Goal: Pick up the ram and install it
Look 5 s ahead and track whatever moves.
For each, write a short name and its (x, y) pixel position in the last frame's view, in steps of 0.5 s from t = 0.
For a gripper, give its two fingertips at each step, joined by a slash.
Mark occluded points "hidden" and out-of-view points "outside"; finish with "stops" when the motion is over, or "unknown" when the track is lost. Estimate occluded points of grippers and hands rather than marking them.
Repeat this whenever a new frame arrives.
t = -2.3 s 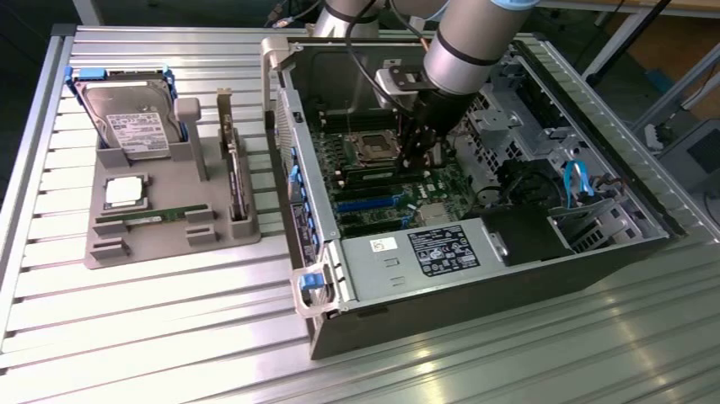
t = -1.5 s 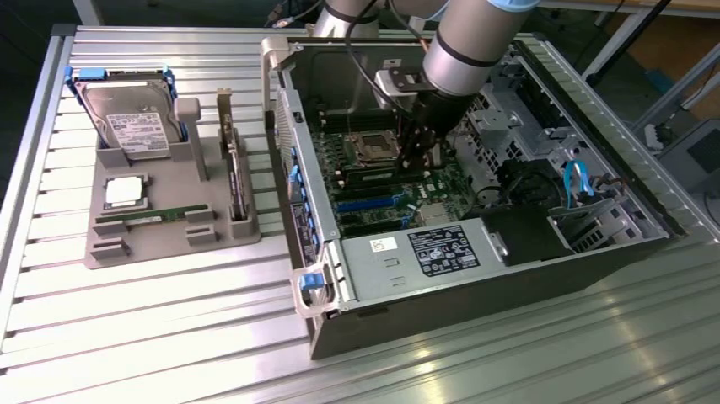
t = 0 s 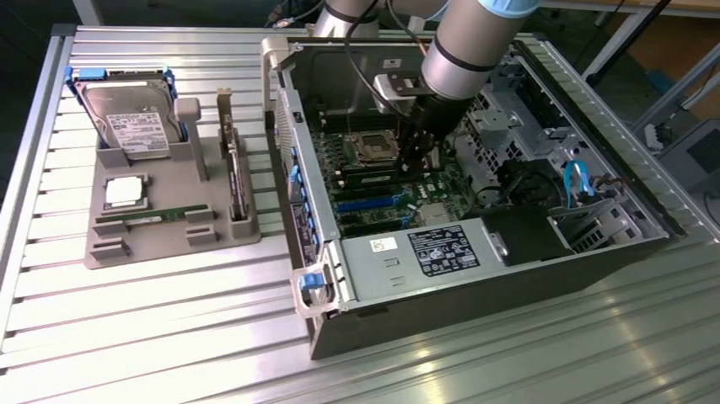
black robot gripper: (402, 173)/(399, 168) (403, 169)/(401, 163) (405, 165)/(402, 158) (407, 162)/(403, 153) (409, 158)/(405, 148) (411, 152)/(407, 142) (415, 142)/(411, 131) (419, 136)/(414, 125) (422, 131)/(416, 120) stops

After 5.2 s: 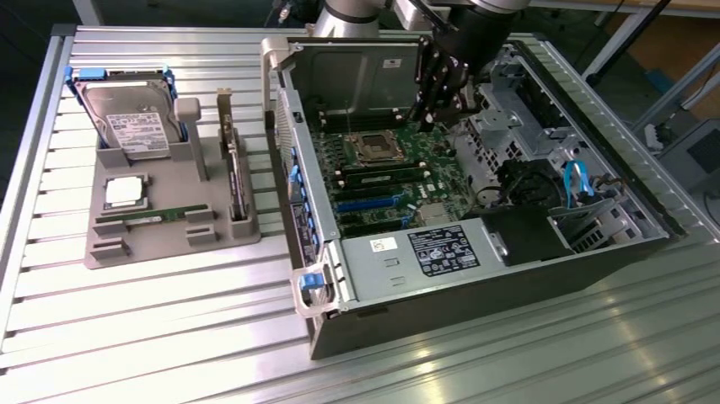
black robot gripper: (422, 129)/(417, 119) (421, 127)/(418, 121) (421, 126)/(419, 121) (421, 126)/(419, 121) (428, 127)/(425, 122) (434, 128)/(432, 124) (441, 129)/(439, 125) (447, 130)/(444, 126) (444, 137)/(442, 132) (441, 143)/(439, 138) (438, 149)/(435, 145)

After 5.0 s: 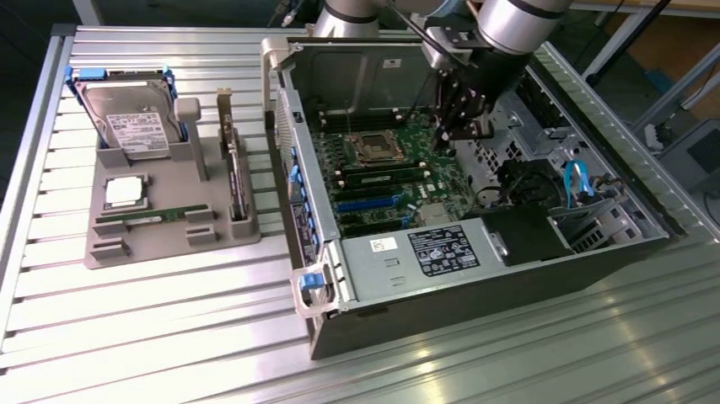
black robot gripper: (438, 149)/(435, 145) (435, 154)/(433, 149) (433, 158)/(431, 153) (430, 162)/(428, 158) (428, 166)/(426, 162) stops

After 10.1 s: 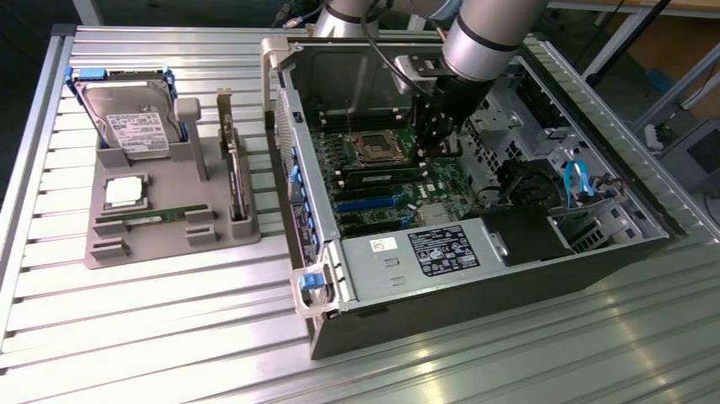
black robot gripper: (415, 162)/(413, 157) (403, 162)/(401, 157) (389, 162)/(387, 158) (374, 164)/(371, 159) (367, 164)/(364, 160) (363, 165)/(361, 160) (364, 164)/(362, 160) (365, 164)/(363, 160) (365, 166)/(363, 162) stops

